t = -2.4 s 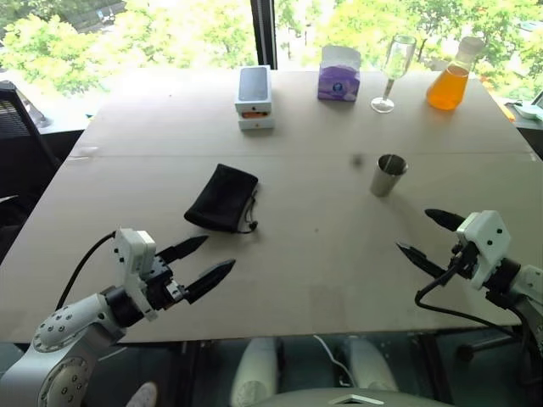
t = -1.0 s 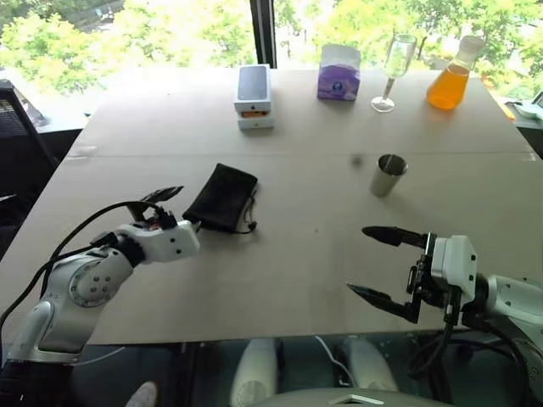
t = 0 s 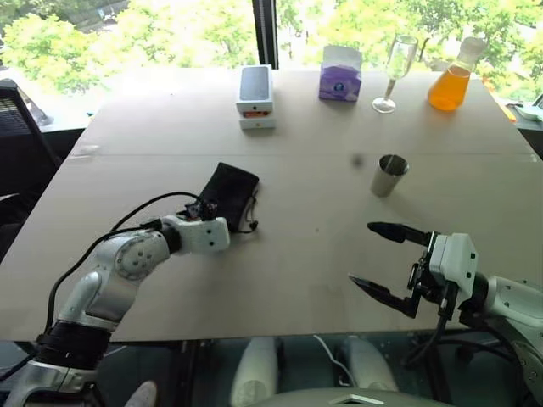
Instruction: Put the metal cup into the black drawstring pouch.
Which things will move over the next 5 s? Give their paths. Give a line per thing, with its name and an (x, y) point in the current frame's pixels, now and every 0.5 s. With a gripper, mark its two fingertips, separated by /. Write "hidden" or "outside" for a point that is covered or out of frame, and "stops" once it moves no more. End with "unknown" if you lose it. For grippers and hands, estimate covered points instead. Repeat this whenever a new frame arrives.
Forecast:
black drawstring pouch: (222, 199) (275, 195) (307, 199) (314, 200) (315, 196) (316, 196) (316, 192) (312, 183) (309, 169) (307, 167) (308, 175)
metal cup: (388, 175) (388, 175) (388, 175) (386, 173) (380, 194) (352, 204) (334, 202) (327, 191) hidden hidden hidden
left gripper: (220, 192)/(229, 218) (288, 178)/(294, 187) (323, 192)/(326, 198) (330, 196)/(333, 202) (331, 192)/(335, 198) (332, 191)/(335, 197) (333, 191)/(336, 198) (332, 182)/(334, 190) (330, 173)/(332, 181) (328, 174)/(330, 181) (327, 178)/(329, 185)
right gripper: (348, 276)/(367, 225) (365, 231)/(391, 190) (370, 199)/(388, 165) (375, 183)/(388, 165) (372, 195)/(395, 179) (347, 198)/(373, 188) (335, 201)/(358, 193) (326, 194)/(346, 185) (313, 182)/(329, 172) (303, 176)/(317, 168) (303, 177)/(316, 169)

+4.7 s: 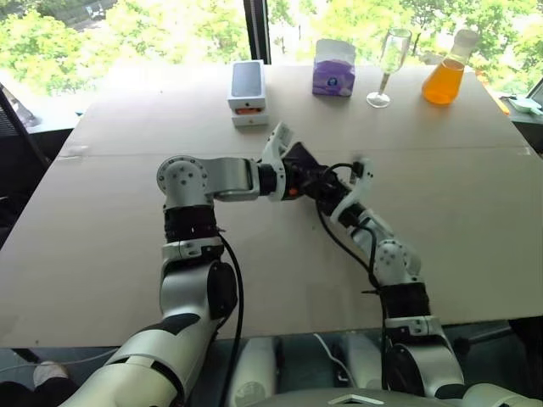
black drawstring pouch: (306, 170) (309, 177) (293, 183) (276, 202) (268, 192) (267, 196) (272, 193) (296, 197) (305, 201) stops
left gripper: (327, 176)/(328, 183) (327, 179)/(330, 187) (314, 181)/(316, 188) (300, 191)/(303, 198) (284, 178)/(288, 185) (280, 181)/(284, 188) (281, 174)/(286, 181) (300, 164)/(311, 176) (321, 158)/(332, 171) (342, 155)/(349, 166) (344, 175)/(348, 182)
right gripper: (300, 176)/(314, 168) (305, 178)/(318, 170) (291, 193)/(304, 180) (302, 219)/(314, 195) (320, 217)/(340, 190) (301, 194)/(311, 180) (332, 162)/(338, 154) (336, 142)/(341, 134) (335, 134)/(339, 125) (333, 133)/(338, 125) (367, 140)/(371, 133)

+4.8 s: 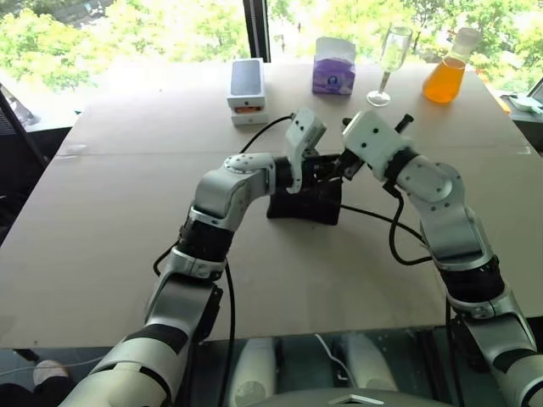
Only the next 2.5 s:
left gripper: (345, 158)/(349, 165) (343, 202)/(347, 208) (341, 202)/(345, 208) (328, 162)/(339, 165) (249, 150)/(276, 155) (204, 211)/(237, 225)
right gripper: (341, 131)/(345, 123) (405, 153)/(409, 148) (408, 163)/(412, 158) (384, 188)/(415, 171) (372, 211)/(401, 192) (407, 245)/(437, 219)

